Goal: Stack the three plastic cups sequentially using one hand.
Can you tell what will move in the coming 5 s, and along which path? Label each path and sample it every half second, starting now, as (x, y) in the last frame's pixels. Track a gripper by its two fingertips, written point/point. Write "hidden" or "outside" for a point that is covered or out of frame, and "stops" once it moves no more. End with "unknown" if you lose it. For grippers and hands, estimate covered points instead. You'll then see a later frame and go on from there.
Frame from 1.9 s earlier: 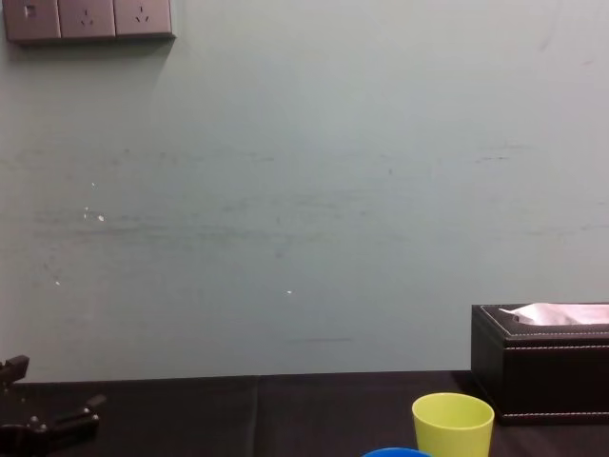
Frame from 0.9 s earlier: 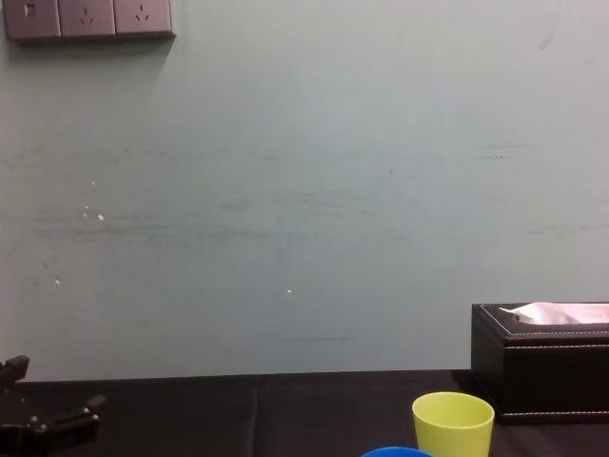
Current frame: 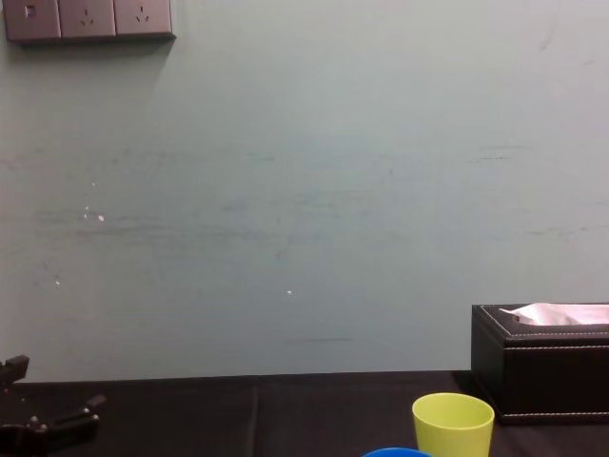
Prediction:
purple plastic cup: hidden hidden hidden hidden hidden hidden hidden (509, 349) (486, 350) (464, 351) (455, 359)
right gripper: outside outside outside outside outside outside outside (458, 341)/(514, 322) (439, 342)/(491, 323) (420, 344)/(467, 325) (411, 352)/(457, 333)

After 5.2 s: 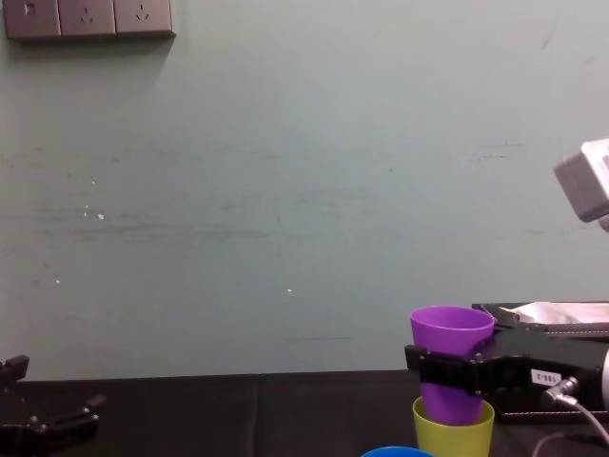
purple plastic cup: (452, 363) (449, 371) (450, 376) (455, 430) stops
right gripper: (409, 356)/(455, 336) (405, 365)/(451, 344) (403, 367)/(454, 343) (407, 371)/(471, 340) (442, 386)/(506, 353) (469, 398)/(535, 363) outside outside outside outside outside

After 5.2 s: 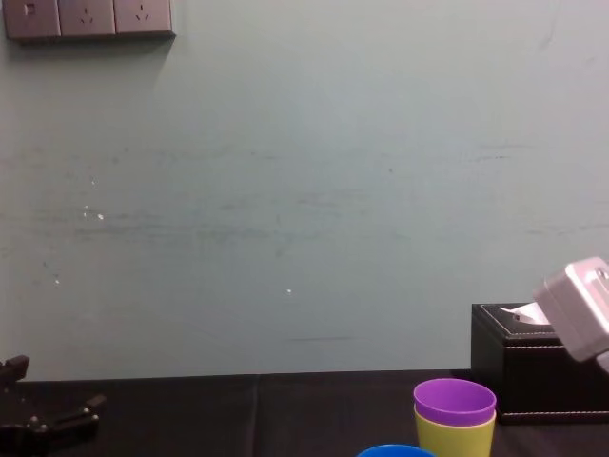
blue plastic cup: (396, 452) (396, 452) (394, 452) (397, 448) (408, 412) (429, 346) (458, 321) (465, 335) (460, 349) (458, 357) (456, 395)
right gripper: outside outside outside outside (377, 421)/(418, 405) (399, 345)/(437, 325) (428, 317)/(461, 301) (435, 331)/(468, 314) (430, 346)/(464, 328) (429, 355)/(462, 336) (424, 357)/(479, 336)

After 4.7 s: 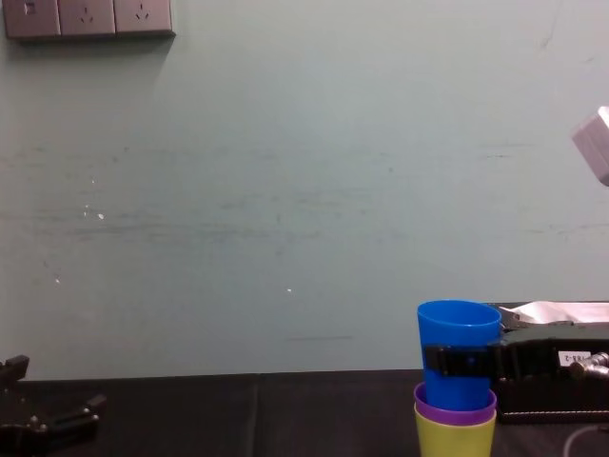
blue plastic cup: (458, 359) (455, 420) stops
right gripper: (426, 357)/(463, 337) (422, 357)/(489, 335) (460, 306)/(532, 291) (488, 352)/(558, 332) (517, 399)/(583, 373) (546, 446)/(607, 414) stops

